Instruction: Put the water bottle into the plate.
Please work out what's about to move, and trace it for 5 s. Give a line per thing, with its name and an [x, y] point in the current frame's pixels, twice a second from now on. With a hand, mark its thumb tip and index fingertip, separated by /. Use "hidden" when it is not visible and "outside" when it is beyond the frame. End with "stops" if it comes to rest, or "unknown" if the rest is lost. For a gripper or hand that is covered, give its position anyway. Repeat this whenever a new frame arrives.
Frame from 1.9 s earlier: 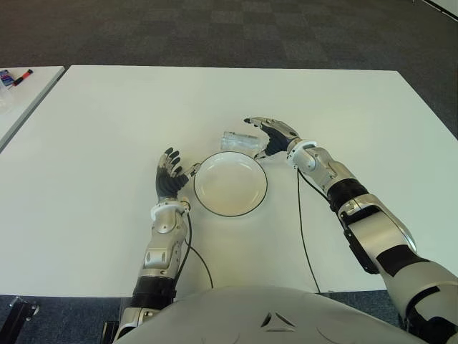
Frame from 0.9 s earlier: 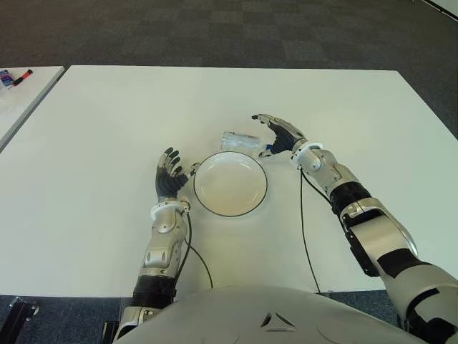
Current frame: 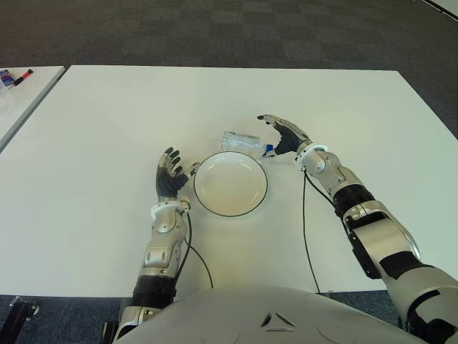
right robot hand: [264, 156]/[259, 118] [264, 158]/[258, 121] [265, 161]/[257, 124] [265, 163]/[256, 127] [266, 163]/[256, 128] [266, 163]/[256, 128] [265, 164]/[255, 128] [263, 165]/[252, 129] [260, 165]/[247, 131] [258, 162]/[243, 129] [258, 162]/[243, 128]

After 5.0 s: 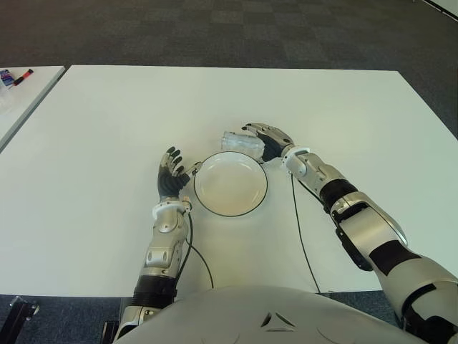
clear water bottle with blue cap: [245, 145] [245, 145] [245, 145] [245, 145] [245, 145] [246, 145] [245, 147] [248, 152] [251, 156] [259, 166] [262, 169]
white plate with dark rim: [230, 183] [230, 183] [230, 183] [230, 183] [230, 183] [229, 185] [223, 190] [223, 194] stops
right robot hand: [258, 162]/[243, 128] [257, 161]/[243, 126] [257, 161]/[243, 127] [257, 162]/[243, 128] [256, 161]/[241, 128] [252, 158]/[236, 126] [239, 158]/[225, 126] [236, 159]/[221, 124] [234, 161]/[218, 123] stops

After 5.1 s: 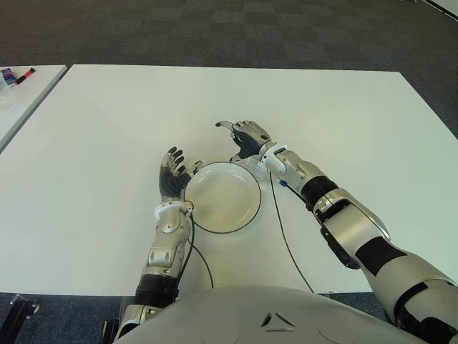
clear water bottle with blue cap: [262, 169] [262, 170] [263, 170] [263, 169] [266, 168] [268, 165] [268, 162] stops
right robot hand: [231, 160]/[217, 125] [232, 160]/[217, 125] [233, 159]/[217, 123] [233, 158]/[218, 120] [236, 156]/[224, 117] [240, 156]/[232, 117] [246, 160]/[238, 120] [249, 163]/[245, 122] [250, 165]/[247, 123] stops

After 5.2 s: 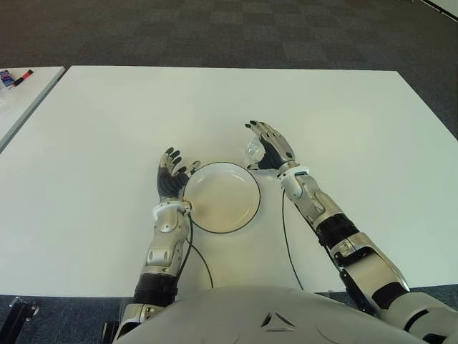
right robot hand: [249, 167]/[247, 125] [250, 168]/[250, 127] [252, 168]/[255, 129] [253, 168]/[258, 132] [252, 168]/[257, 132] [250, 167]/[255, 132] [250, 167]/[255, 132] [251, 167]/[256, 132] [252, 166]/[258, 132] [253, 163]/[260, 129] [255, 162]/[262, 127]

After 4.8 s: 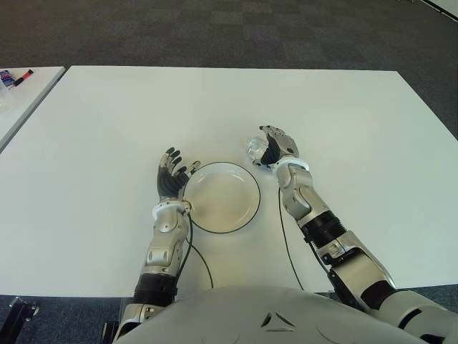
right robot hand: [254, 163]/[261, 128] [256, 162]/[263, 126] [258, 162]/[266, 126] [260, 165]/[269, 129] [263, 169]/[272, 134] [264, 171]/[273, 136] [264, 171]/[273, 137] [265, 172]/[274, 137] [263, 174]/[271, 140] [262, 173]/[268, 138] [260, 171]/[267, 138]

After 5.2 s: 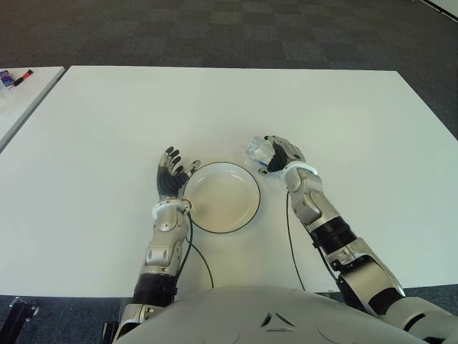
right robot hand: [259, 171]/[266, 138] [258, 170]/[264, 137] [259, 170]/[263, 135] [259, 169]/[260, 133] [257, 168]/[257, 130] [256, 168]/[254, 128] [256, 167]/[254, 128] [256, 167]/[256, 128] [257, 167]/[259, 128] [258, 167]/[265, 130] [258, 166]/[270, 131]

